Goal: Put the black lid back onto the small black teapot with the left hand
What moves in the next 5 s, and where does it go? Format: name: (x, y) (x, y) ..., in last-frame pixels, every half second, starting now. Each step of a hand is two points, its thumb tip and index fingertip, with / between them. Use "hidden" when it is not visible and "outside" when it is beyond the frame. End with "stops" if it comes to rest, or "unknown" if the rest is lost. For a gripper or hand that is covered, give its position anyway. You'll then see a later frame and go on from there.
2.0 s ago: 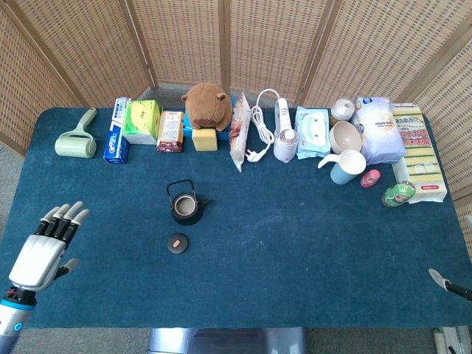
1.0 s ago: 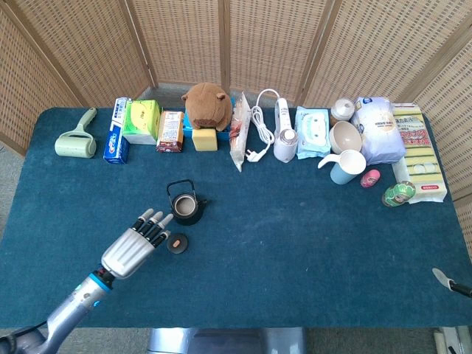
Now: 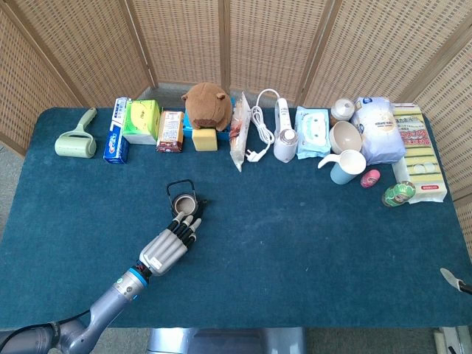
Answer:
left robot hand: (179, 245)/(194, 237) (179, 245)/(195, 239) (179, 246)/(194, 240) (178, 245)/(192, 240) (180, 245)/(193, 240) (184, 241)/(198, 237) (186, 224)/(199, 221) (189, 208)/(202, 203) (188, 205)/(201, 200) stops

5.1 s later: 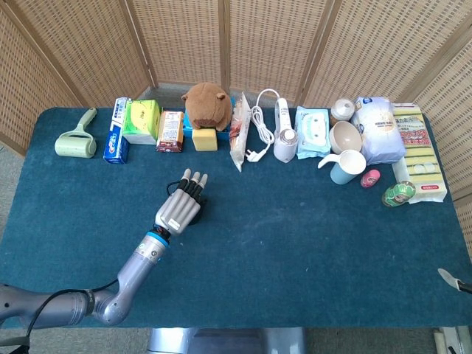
left robot hand: (185, 205)/(198, 200) (184, 205)/(197, 198) (183, 205)/(196, 195) (183, 203)/(199, 186) (188, 200)/(205, 174) (192, 199)/(210, 170) (193, 198)/(209, 169) (191, 198)/(207, 168) (193, 199)/(210, 170) (193, 197)/(210, 163) (148, 194)/(164, 147)

